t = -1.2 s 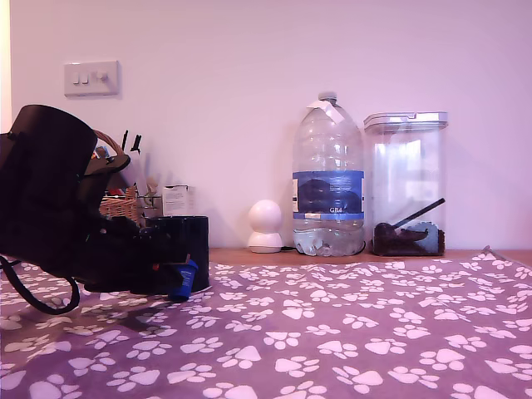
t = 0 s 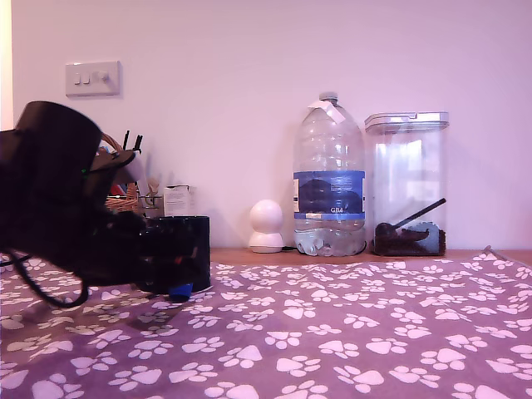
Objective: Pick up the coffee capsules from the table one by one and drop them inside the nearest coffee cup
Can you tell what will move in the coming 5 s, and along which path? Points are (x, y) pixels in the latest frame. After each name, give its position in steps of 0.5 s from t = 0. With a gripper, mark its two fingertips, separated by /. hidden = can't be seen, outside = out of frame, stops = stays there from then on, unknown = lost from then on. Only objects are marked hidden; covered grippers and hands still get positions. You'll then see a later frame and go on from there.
blue coffee capsule: (182, 283) (205, 282) (208, 282) (210, 282) (216, 280) (223, 278) (228, 205) (193, 146) (172, 143) (178, 187) (174, 199)
black robot gripper: (196, 274)/(166, 280) (220, 282)/(193, 279) (222, 286)/(206, 276) (225, 284)/(210, 276) (228, 284)/(216, 275) (231, 283)/(223, 274) (235, 211)/(227, 201) (199, 151)/(194, 141) (177, 147)/(176, 138) (182, 190)/(186, 184) (169, 203)/(184, 197)

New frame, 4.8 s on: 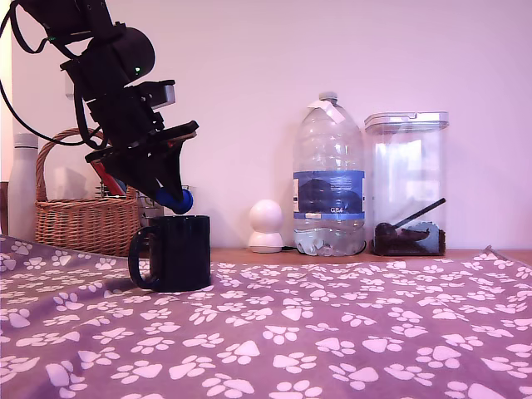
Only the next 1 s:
black robot gripper: (178, 202)/(182, 195) (154, 206)/(188, 200) (170, 194)/(182, 192)

